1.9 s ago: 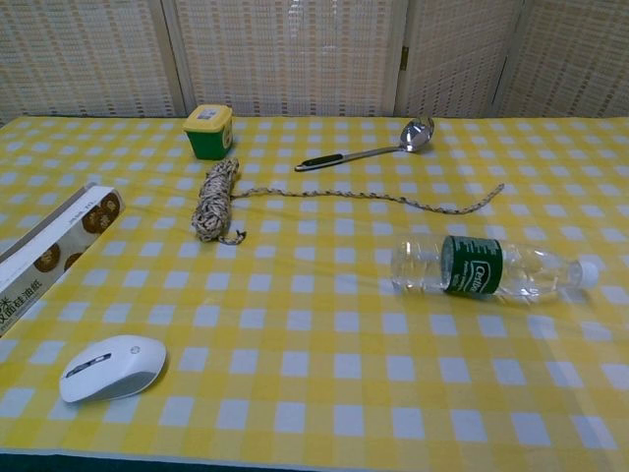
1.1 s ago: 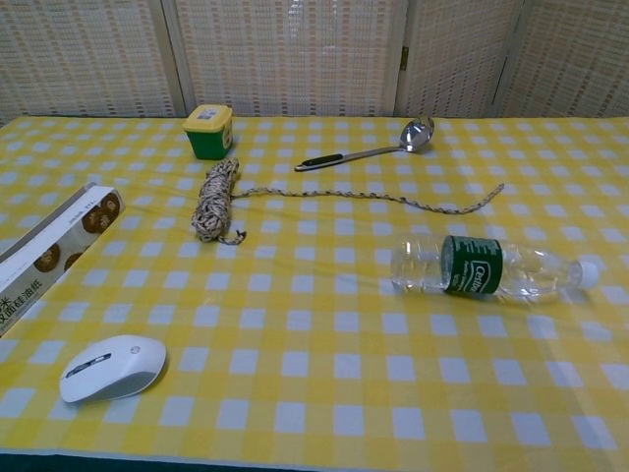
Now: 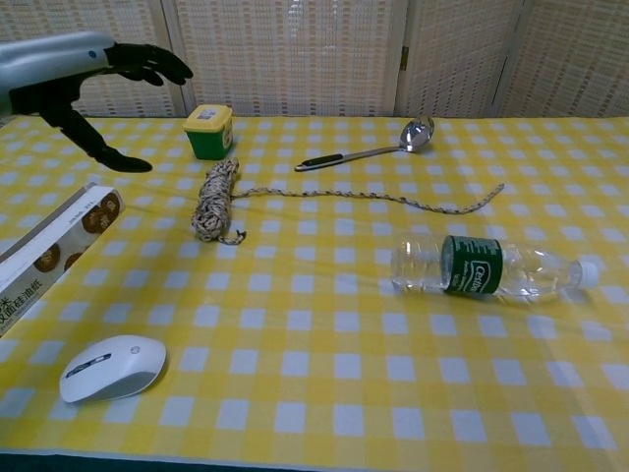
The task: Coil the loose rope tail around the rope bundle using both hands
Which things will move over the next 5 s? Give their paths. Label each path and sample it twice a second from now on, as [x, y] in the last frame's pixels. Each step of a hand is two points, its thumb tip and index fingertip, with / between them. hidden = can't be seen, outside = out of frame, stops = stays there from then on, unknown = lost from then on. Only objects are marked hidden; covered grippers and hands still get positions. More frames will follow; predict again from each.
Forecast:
speckled rope bundle with tail: [222, 200] [222, 200] [222, 200] [222, 200] [211, 202] [196, 213] [193, 221] [192, 221] [185, 221] [184, 222] [193, 206]
left robot hand: [149, 167]/[191, 76] [233, 188]/[261, 110] [253, 204]/[279, 132] [238, 218]/[261, 149] [212, 229]/[228, 170] [204, 230]/[216, 191] [204, 235]/[225, 198] [176, 238]/[195, 200] [169, 233]/[185, 204] [174, 230]/[185, 204] [186, 213]/[198, 185]

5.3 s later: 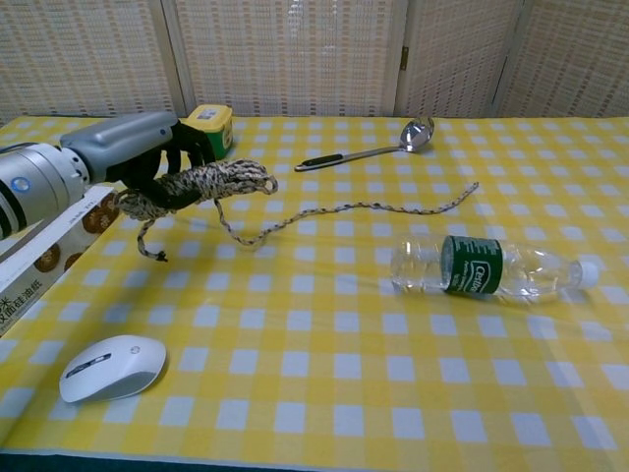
speckled rope bundle with tail: [203, 188] [201, 185] [193, 192] [189, 198] [188, 204] [186, 207] [185, 210] [184, 211] [186, 202] [202, 172] [244, 161]
left robot hand: [199, 195]/[212, 163] [196, 192]/[210, 160] [188, 199]/[202, 167] [184, 206]/[199, 174] [183, 211]/[198, 180] [181, 214]/[196, 184] [180, 217]/[194, 186] [180, 218]/[194, 188] [182, 210]/[195, 178] [196, 177]/[208, 142] [241, 166]/[254, 126]
right robot hand: outside [545, 149]/[515, 131] [473, 171]/[454, 160] [443, 203]/[430, 195] [433, 211]/[422, 204] [430, 217]/[422, 207] [429, 220]/[425, 210] [430, 219]/[428, 210] [433, 213]/[432, 206] [425, 189]/[425, 181] [362, 132]/[363, 123]

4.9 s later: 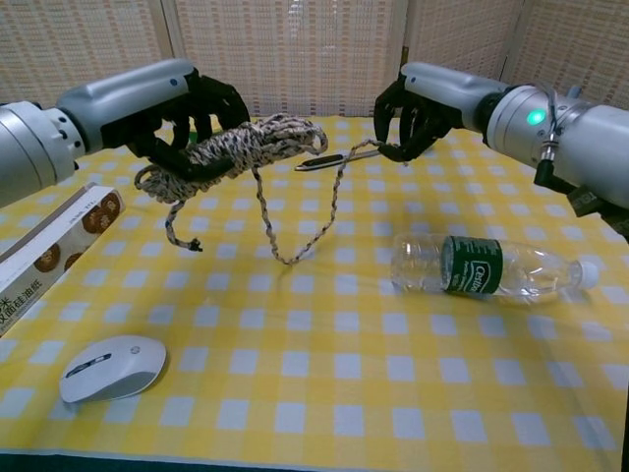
speckled rope bundle with tail: [237, 159] [272, 166] [268, 166] [250, 141] [221, 90] [195, 51] [201, 45] [224, 45] [248, 69] [268, 120] [270, 144]
left robot hand: [232, 163]/[246, 124] [275, 175]/[288, 136] [270, 175]/[274, 140] [253, 144]/[245, 118] [218, 82]/[206, 68] [190, 30]/[182, 22] [204, 10]/[195, 0] [225, 13]/[211, 0] [240, 77]/[236, 23] [269, 131]/[280, 79] [275, 157]/[285, 112]
right robot hand: [380, 148]/[381, 140] [288, 68]/[292, 59] [293, 19]/[295, 29] [312, 48]/[310, 60] [380, 122]/[372, 129] [418, 187]/[412, 189] [379, 122]/[378, 132] [339, 52]/[341, 72] [340, 2]/[340, 28] [310, 0]/[314, 0] [279, 0]/[282, 4]

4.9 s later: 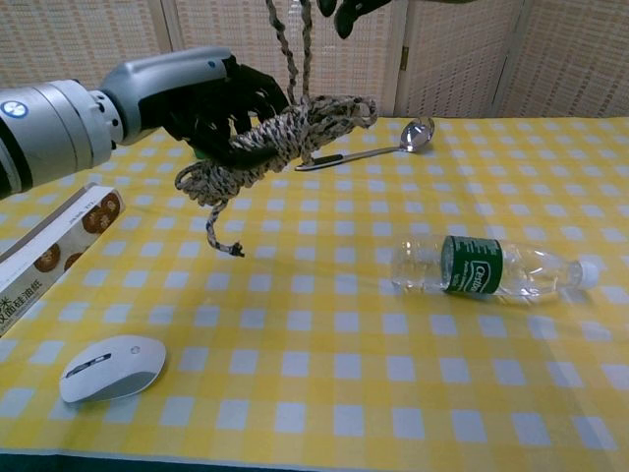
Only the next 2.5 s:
speckled rope bundle with tail: [271, 140] [264, 163] [237, 120] [197, 90] [171, 88] [152, 88]
left robot hand: [275, 152]/[287, 106] [272, 173]/[278, 135] [242, 125]/[235, 94] [205, 86]/[192, 51] [175, 83]/[164, 44] [156, 85]/[148, 41]
right robot hand: [285, 0]/[290, 0] [254, 0]/[253, 21] [264, 12]/[266, 49] [332, 47]/[267, 23] [451, 49]/[374, 11] outside

